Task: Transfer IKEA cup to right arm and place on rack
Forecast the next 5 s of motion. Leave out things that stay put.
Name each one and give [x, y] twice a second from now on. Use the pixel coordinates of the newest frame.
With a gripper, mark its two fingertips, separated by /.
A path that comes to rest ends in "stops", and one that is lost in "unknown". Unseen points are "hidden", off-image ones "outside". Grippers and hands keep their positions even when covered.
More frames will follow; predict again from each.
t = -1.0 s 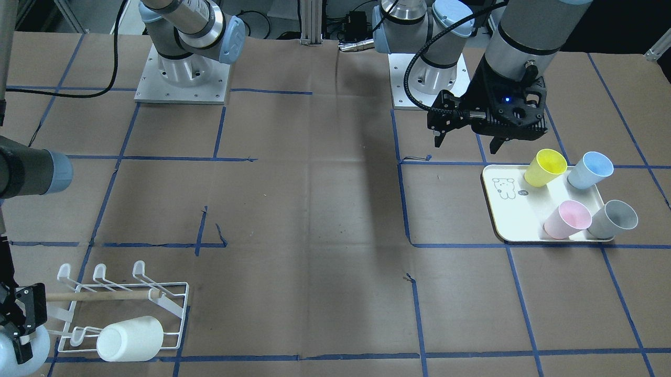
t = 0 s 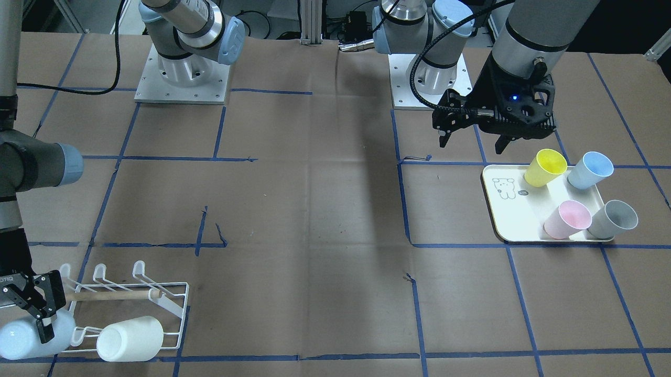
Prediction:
pale blue cup: [36, 335] [51, 342] stops
robot's right gripper: [43, 343]/outside [42, 335]/outside [46, 307]/outside [78, 258]/[20, 268] [144, 178]/[90, 182] [198, 124]/[145, 125] [215, 115]/[164, 116] [209, 117]/[157, 116] stops

